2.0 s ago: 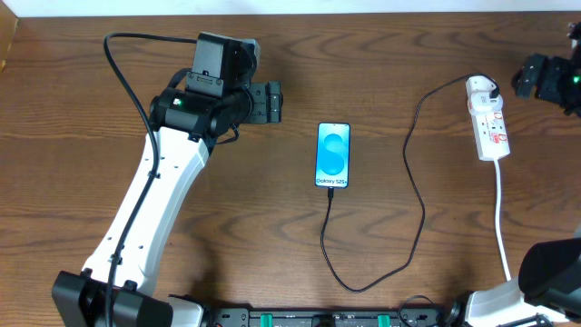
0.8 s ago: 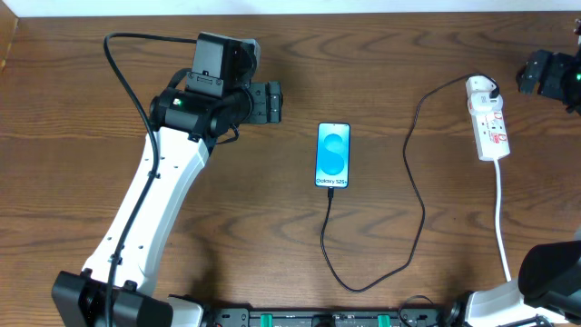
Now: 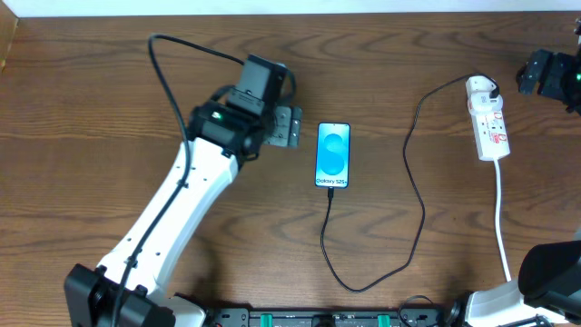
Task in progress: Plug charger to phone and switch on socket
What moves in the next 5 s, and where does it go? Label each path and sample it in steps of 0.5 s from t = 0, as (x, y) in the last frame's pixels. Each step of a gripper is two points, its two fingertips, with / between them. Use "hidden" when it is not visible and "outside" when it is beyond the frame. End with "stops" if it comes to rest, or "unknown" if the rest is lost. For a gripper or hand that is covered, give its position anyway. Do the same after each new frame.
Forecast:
robot's left gripper: (250, 118)/(292, 125) (255, 132)/(295, 143) (244, 151)/(284, 158) (237, 157)/(277, 166) (194, 165)/(235, 167) (176, 187)/(216, 185) (172, 187)/(213, 185) (158, 190)/(199, 183) stops

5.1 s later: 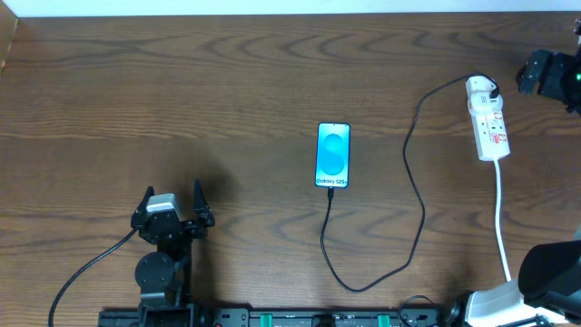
robot's right gripper: (520, 76)/(572, 91) (520, 76)/(572, 91) (528, 68)/outside (491, 63)/(555, 65) (443, 90)/(498, 88) (433, 154)/(484, 152) (438, 168)/(490, 167) (446, 177)/(498, 181) (442, 181)/(494, 182) stops

